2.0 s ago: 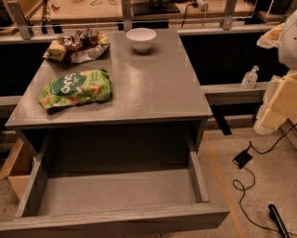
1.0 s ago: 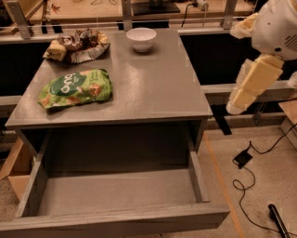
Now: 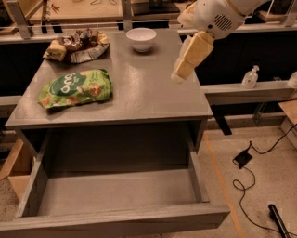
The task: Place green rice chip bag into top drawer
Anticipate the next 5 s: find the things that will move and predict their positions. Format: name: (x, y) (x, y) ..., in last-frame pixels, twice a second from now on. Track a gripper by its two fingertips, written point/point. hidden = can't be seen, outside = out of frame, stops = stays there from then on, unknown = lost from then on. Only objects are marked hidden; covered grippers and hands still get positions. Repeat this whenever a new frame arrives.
green rice chip bag: (77, 89) (77, 89) (77, 89) (77, 89) (77, 89) (77, 89) (77, 89) (76, 89) (76, 88) (75, 87) (72, 83)
robot gripper: (176, 80)/(180, 19) (154, 74)/(155, 14) (123, 68)/(123, 11) (104, 78)/(102, 23) (97, 88)/(94, 35) (92, 95)/(90, 45) (88, 99)/(88, 52) (89, 100)/(88, 60) (88, 98)/(86, 74) (87, 93)/(85, 82) (85, 83)/(84, 75)

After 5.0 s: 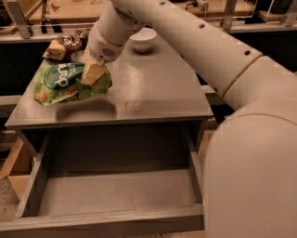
green rice chip bag: (72, 83) (71, 79) (72, 85) (77, 105) (86, 141) (94, 163) (101, 172) (109, 173) (118, 174) (125, 173) (128, 169)
robot gripper: (85, 83)/(84, 75) (89, 79)/(86, 70) (91, 83)/(88, 73) (95, 101)/(92, 92) (102, 136)/(99, 128) (109, 159)/(107, 152) (114, 170)/(112, 162) (122, 172)/(120, 165) (130, 175)/(128, 168) (136, 176)/(134, 169) (138, 172)/(136, 166)

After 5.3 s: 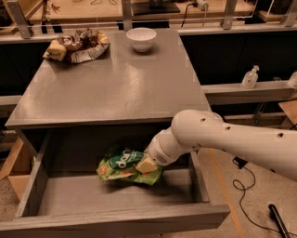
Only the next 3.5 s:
robot gripper: (140, 170)/(138, 164) (139, 170)/(137, 161) (138, 172)/(135, 153) (140, 181)/(146, 144) (146, 187)/(160, 138) (154, 191)/(175, 134) (161, 187)/(186, 128) (166, 184)/(193, 122)

